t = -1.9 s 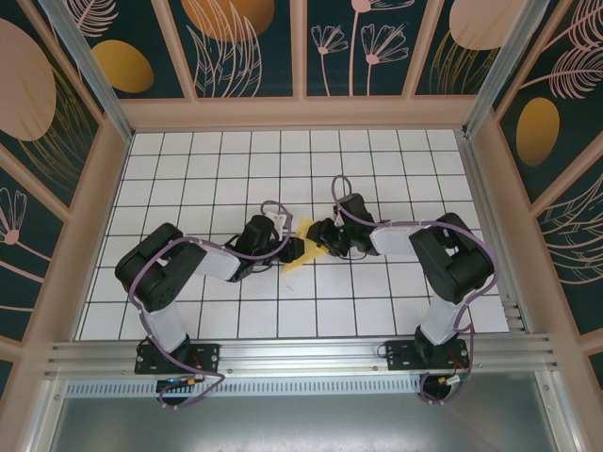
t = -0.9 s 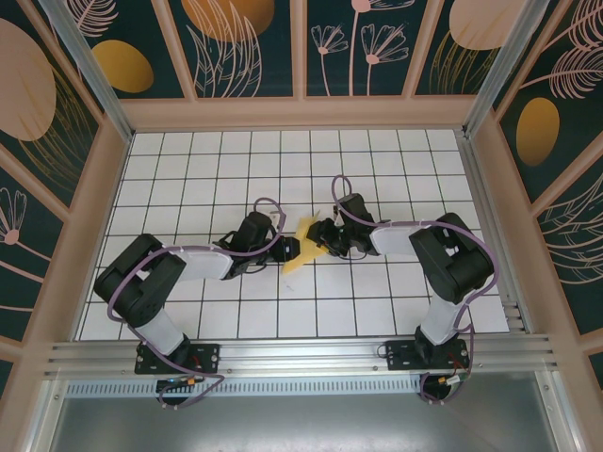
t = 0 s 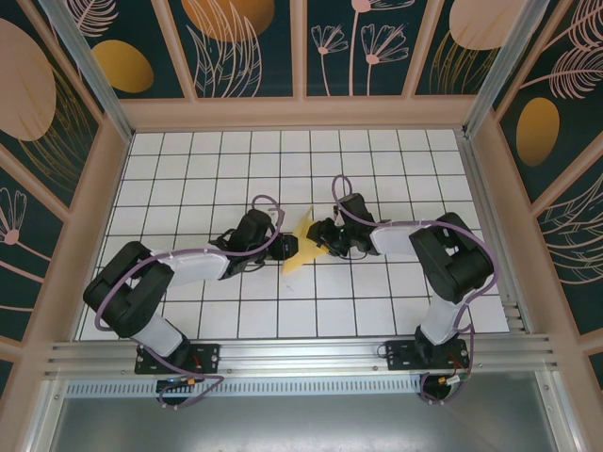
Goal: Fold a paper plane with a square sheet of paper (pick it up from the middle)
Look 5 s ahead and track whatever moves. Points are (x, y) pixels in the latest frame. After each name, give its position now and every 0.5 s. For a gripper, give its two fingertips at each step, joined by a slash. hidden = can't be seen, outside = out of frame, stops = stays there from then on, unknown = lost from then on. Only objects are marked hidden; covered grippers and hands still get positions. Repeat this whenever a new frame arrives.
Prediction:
robot's left gripper: (288, 244)/(297, 244) (291, 243)/(296, 243) (297, 248)/(300, 248) (296, 248)/(298, 248) (297, 250)/(299, 250) (296, 251)/(300, 250) (293, 249)/(299, 248) (290, 254)/(293, 254) (288, 256)/(293, 255) (294, 254)/(298, 253) (296, 253)/(300, 253)

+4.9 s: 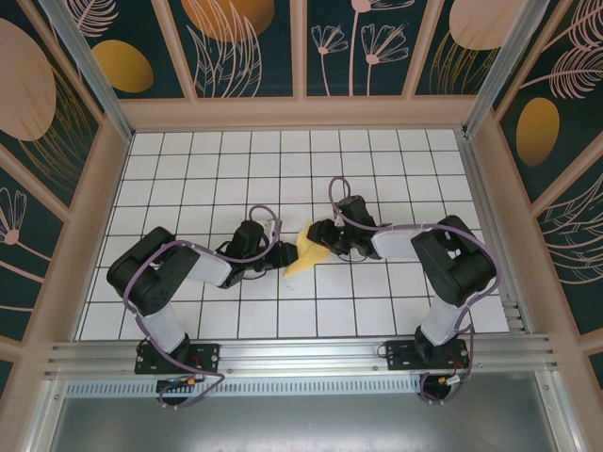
robot's right gripper: (309, 235)/(320, 241) (313, 235)/(322, 239) (319, 247)/(326, 250) (317, 245)/(325, 249) (311, 239)/(321, 243) stops

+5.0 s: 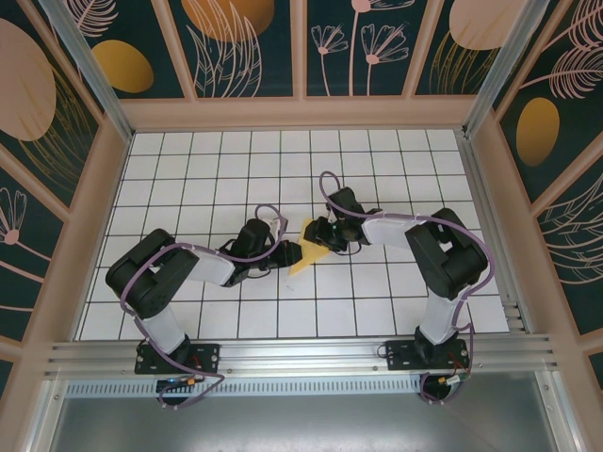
robot's right gripper: (308, 239)/(319, 244) (309, 239)/(319, 243) (309, 239)/(319, 243) (309, 239)/(319, 243) (309, 238)/(319, 243) (309, 239)/(319, 243) (310, 239)/(319, 243) (309, 237)/(319, 240) (307, 223)/(311, 224) (307, 241)/(309, 241) (312, 240)/(314, 241)

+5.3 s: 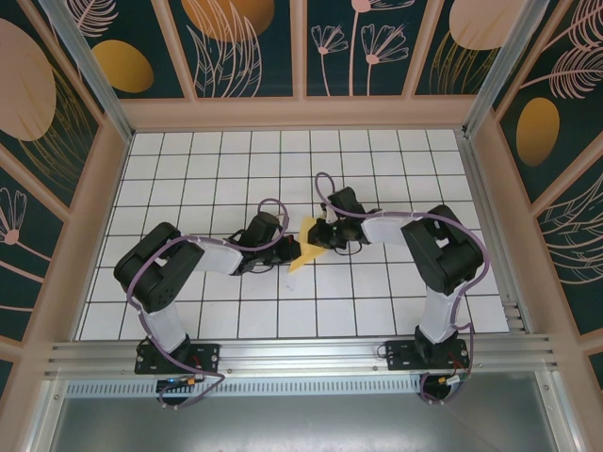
robot's right gripper: (309, 241)/(311, 241) (311, 239)/(313, 240) (325, 223)/(327, 224) (335, 208)/(338, 209) (313, 230)/(315, 231) (311, 239)/(313, 240) stops

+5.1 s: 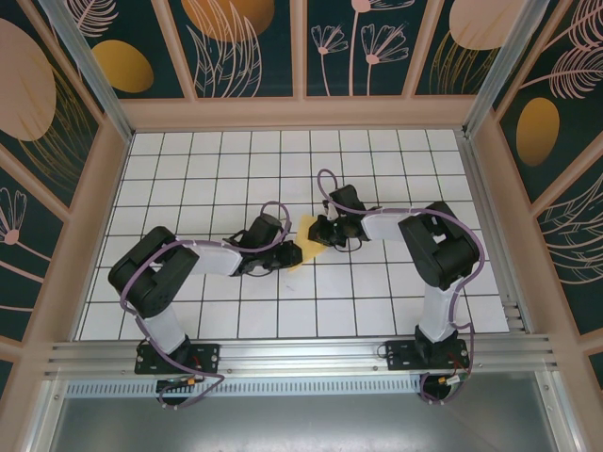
robot's left gripper: (298, 259)/(302, 258) (293, 264)/(296, 264) (294, 261)/(297, 260) (292, 266)/(296, 265) (291, 268)/(294, 268) (296, 261)/(298, 261) (289, 265)/(290, 265) (290, 265)/(290, 265) (290, 265)/(290, 265) (294, 263)/(296, 262) (292, 262)/(294, 262)
robot's right gripper: (310, 238)/(312, 239) (310, 238)/(312, 239) (310, 238)/(312, 239) (310, 238)/(312, 239) (310, 238)/(312, 239) (310, 238)/(312, 239) (310, 237)/(312, 238) (300, 242)/(302, 242) (295, 253)/(297, 253) stops

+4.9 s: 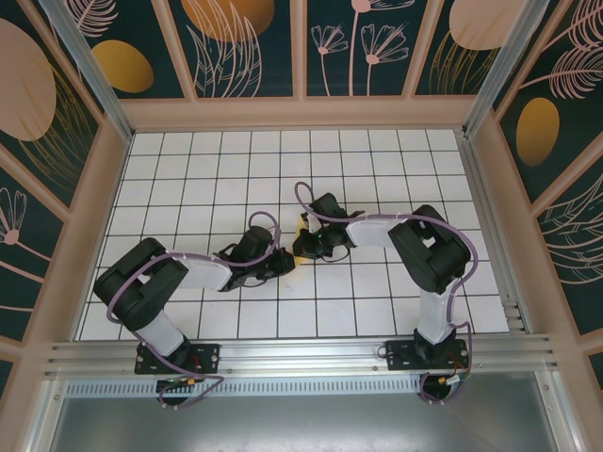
yellow folded paper: (310, 237) (310, 237) (310, 236) (310, 236) (310, 236) (308, 238) (307, 239) (306, 239) (306, 239) (305, 227) (302, 207)
robot's left gripper: (293, 263)/(294, 263) (292, 264)/(293, 263) (291, 264)/(292, 263) (291, 264)/(292, 264) (292, 264)/(292, 264) (290, 256)/(297, 254) (288, 242)/(297, 239) (284, 243)/(292, 240) (284, 242)/(293, 238) (271, 237)/(289, 227) (282, 226)/(293, 219)
robot's right gripper: (295, 255)/(296, 255) (295, 254)/(296, 255) (299, 251)/(300, 251) (310, 235)/(311, 235) (327, 211)/(328, 211) (335, 196)/(346, 200) (314, 223)/(326, 229) (309, 228)/(319, 234) (306, 229)/(310, 232) (307, 213)/(307, 213) (304, 198)/(304, 198)

